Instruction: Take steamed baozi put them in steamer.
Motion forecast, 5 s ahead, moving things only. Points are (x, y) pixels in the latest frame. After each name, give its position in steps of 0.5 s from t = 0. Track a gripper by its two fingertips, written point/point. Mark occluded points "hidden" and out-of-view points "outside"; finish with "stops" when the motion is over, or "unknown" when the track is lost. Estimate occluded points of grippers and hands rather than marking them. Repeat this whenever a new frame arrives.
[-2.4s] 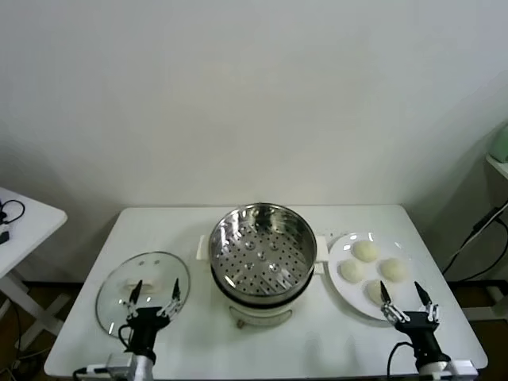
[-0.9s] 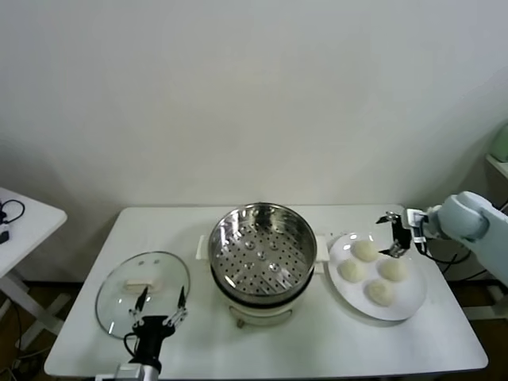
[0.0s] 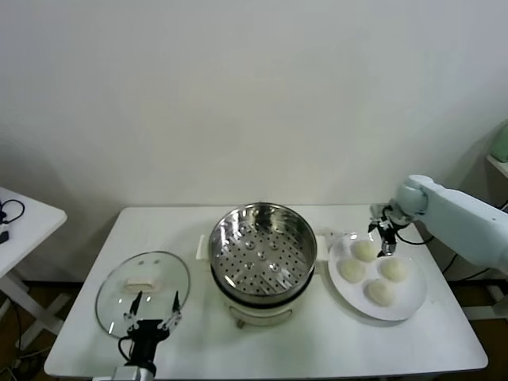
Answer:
white baozi: (365, 251) (364, 250) (363, 241) (344, 208) (290, 203) (270, 221) (265, 229) stops
robot's left gripper: (140, 294)/(174, 293) (137, 294)/(172, 293) (131, 295)/(166, 294) (130, 296)/(165, 294) (128, 296)/(164, 293) (123, 296)/(159, 293) (122, 297)/(158, 293) (119, 296)/(155, 293) (122, 296)/(158, 293) (124, 298)/(159, 295) (120, 304)/(155, 301)
robot's right gripper: (369, 235)/(377, 259) (365, 240)/(372, 261) (365, 236)/(372, 255) (338, 194)/(350, 213) (276, 192)/(296, 206) (257, 219)/(280, 225) (254, 226)/(277, 230) (251, 222)/(280, 229) (322, 202)/(345, 225) (363, 236)/(374, 265) (355, 254)/(362, 282)

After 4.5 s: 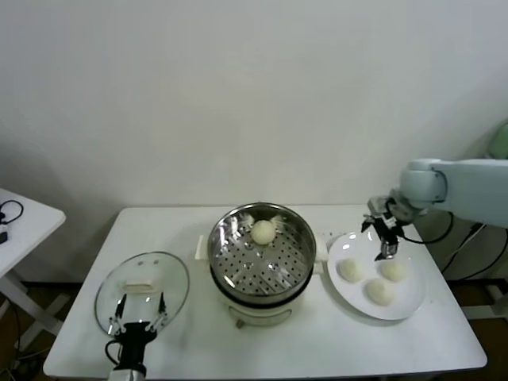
white baozi: (352, 271) (352, 271) (350, 269) (350, 247) (315, 222) (271, 232) (242, 248) (237, 251) stops
robot's right gripper: (363, 236)/(374, 265) (355, 254)/(362, 282) (351, 261)/(355, 281) (351, 240)/(356, 261) (317, 209)/(322, 234) (268, 225)/(274, 249) (239, 238)/(245, 262) (239, 235)/(246, 264) (324, 213)/(335, 243) (376, 250)/(388, 281) (380, 276)/(392, 307)

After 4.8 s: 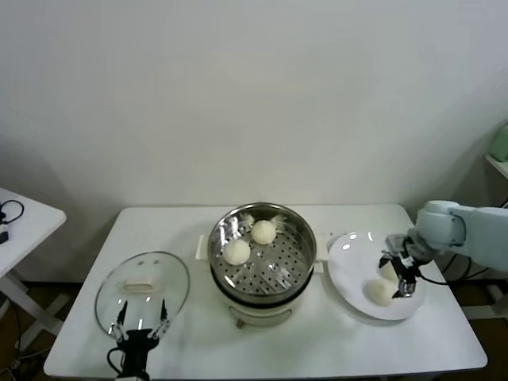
white baozi: (381, 292) (380, 291) (378, 291) (377, 286) (369, 253) (340, 242) (301, 258) (269, 274) (269, 284) stops
robot's left gripper: (125, 304)/(161, 302) (123, 306)/(159, 303) (124, 305)/(160, 303) (122, 307)/(158, 305) (122, 308)/(158, 305) (121, 308)/(157, 305) (115, 309)/(151, 305) (112, 311)/(149, 307) (108, 312)/(145, 307) (107, 310)/(145, 306) (114, 310)/(151, 306)
robot's right gripper: (380, 270)/(392, 301) (376, 276)/(387, 307) (373, 276)/(383, 303) (375, 282)/(383, 303) (367, 251)/(378, 272) (321, 205)/(341, 224) (272, 234)/(298, 243) (257, 257)/(282, 263) (251, 257)/(279, 265) (276, 231)/(307, 250) (354, 226)/(371, 257)

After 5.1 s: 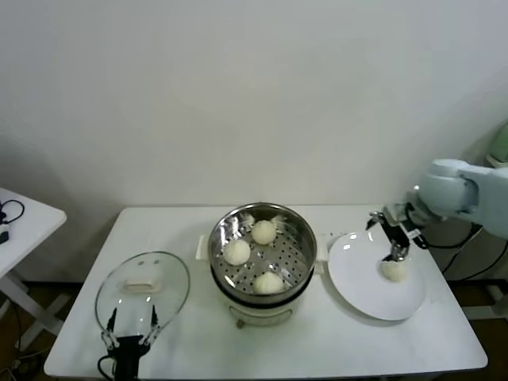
white baozi: (393, 269) (393, 269) (393, 269) (393, 269) (389, 255) (357, 224) (314, 218) (298, 233) (290, 247) (287, 252) (287, 252)
robot's right gripper: (367, 232)/(382, 263) (397, 252)/(408, 283) (398, 256)/(407, 284) (394, 258)/(400, 282) (394, 254)/(399, 274) (363, 210)/(367, 231) (313, 206)/(318, 227) (295, 236)/(301, 256) (286, 241)/(293, 267) (302, 209)/(304, 240) (326, 169)/(310, 194)

